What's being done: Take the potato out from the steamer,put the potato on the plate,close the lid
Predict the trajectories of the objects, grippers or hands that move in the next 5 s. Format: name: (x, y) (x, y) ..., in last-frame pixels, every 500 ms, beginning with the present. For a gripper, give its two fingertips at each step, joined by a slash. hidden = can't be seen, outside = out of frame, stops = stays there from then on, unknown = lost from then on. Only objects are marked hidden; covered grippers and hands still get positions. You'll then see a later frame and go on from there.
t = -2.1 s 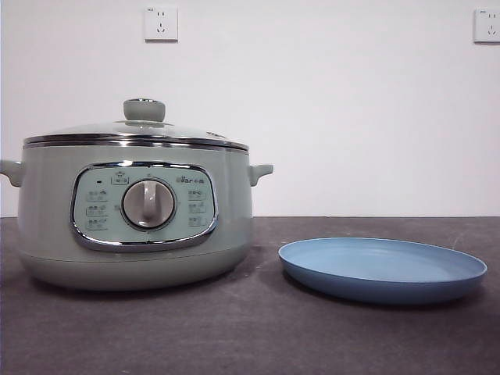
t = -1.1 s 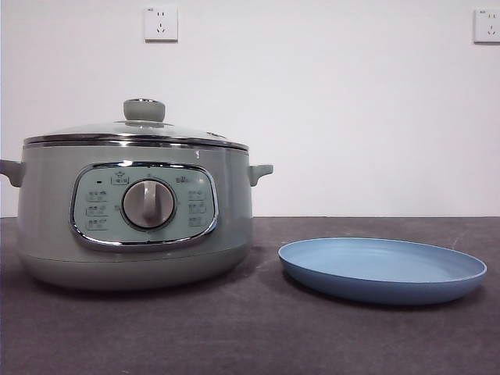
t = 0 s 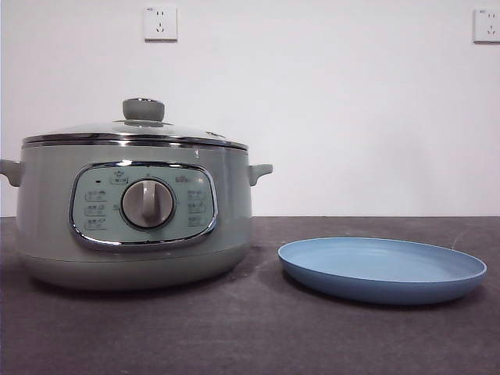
glass steamer lid with knob: (136, 130) (136, 130) (136, 130) (136, 130) (136, 130) (136, 130) (136, 130) (134, 126) (111, 61) hidden hidden
left gripper: outside (108, 18)/(149, 1) (125, 88)/(171, 74) (128, 110)/(175, 98) (127, 112)/(175, 101) (126, 119)/(174, 109) (126, 124)/(170, 119) (130, 114)/(162, 113) (110, 41)/(138, 41) outside outside
right gripper: outside outside outside outside outside outside outside outside outside (211, 10)/(265, 49) (127, 112)/(197, 137)

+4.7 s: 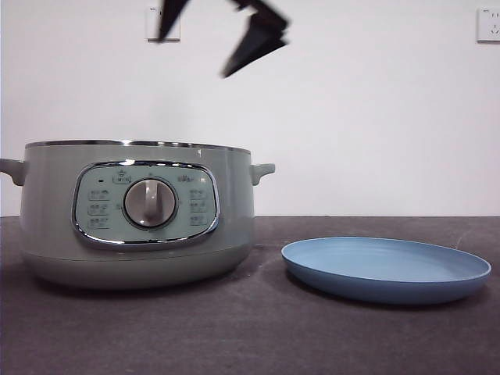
glass steamer lid with knob: hidden hidden hidden hidden hidden hidden hidden hidden hidden (127, 71) (137, 123)
brown potato: hidden hidden hidden hidden (412, 29) (412, 163) (413, 252) stops
left gripper: outside outside outside outside outside outside outside outside outside (119, 45)/(152, 44) (133, 109)/(165, 109)
right gripper: (160, 41)/(223, 76) (112, 143)/(185, 165) (120, 186)/(165, 194) outside (392, 23)/(440, 12) (390, 157)/(438, 148) (386, 244)/(440, 237) (377, 209)/(443, 211) (384, 114)/(456, 130) (407, 6)/(480, 34) (412, 4)/(484, 33)

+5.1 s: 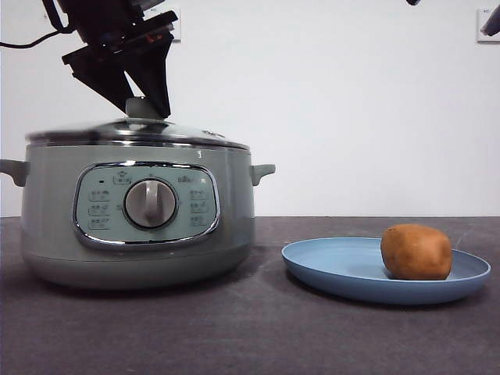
left gripper: (134, 117)/(166, 117) (128, 68)/(169, 61) (124, 37)/(171, 25) outside outside outside outside outside outside outside outside
right gripper: (412, 4)/(484, 34) (412, 4)/(484, 34) (410, 3)/(482, 21) (408, 2)/(478, 0) outside outside outside outside outside outside outside

